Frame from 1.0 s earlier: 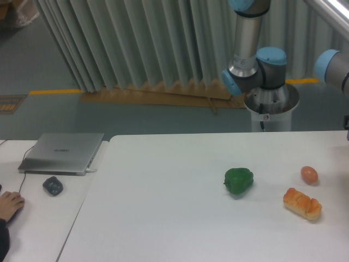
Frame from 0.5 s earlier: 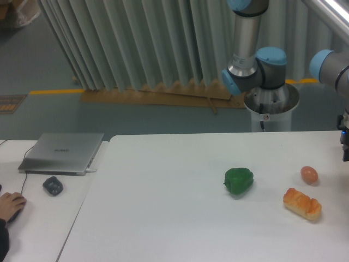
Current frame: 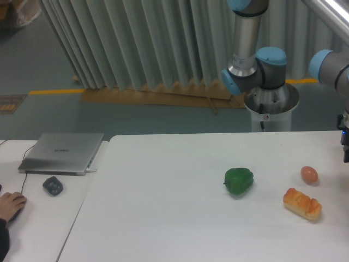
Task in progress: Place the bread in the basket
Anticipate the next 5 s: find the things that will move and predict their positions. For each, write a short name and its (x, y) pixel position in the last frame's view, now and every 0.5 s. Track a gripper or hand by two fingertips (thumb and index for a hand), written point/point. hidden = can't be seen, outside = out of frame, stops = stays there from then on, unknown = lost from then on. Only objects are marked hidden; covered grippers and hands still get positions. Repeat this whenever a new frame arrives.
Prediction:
golden bread loaf: (302, 204) (302, 204) (302, 204) (302, 204) (302, 204) (302, 204) (303, 204) (305, 203) (316, 193) (328, 180) hidden
human hand: (8, 193)/(19, 193) (6, 193)/(17, 193) (5, 193)/(15, 193) (4, 193)/(14, 192) (3, 192)/(13, 192) (2, 191)/(11, 191) (1, 192)/(8, 190) (0, 192)/(7, 189) stops
gripper: outside outside/(348, 165) (316, 201)/(315, 176) (302, 205)/(312, 180) (283, 205)/(294, 181) (290, 207)/(301, 182) (294, 211)/(303, 187) (298, 206)/(303, 192) (307, 199)/(308, 193) (333, 170)/(332, 164) outside

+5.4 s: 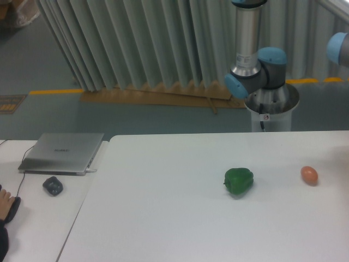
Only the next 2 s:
human hand: (0, 194)/(4, 190) (0, 194)/(4, 190) (0, 194)/(5, 190) (2, 197)/(13, 195) (3, 199)/(17, 197)

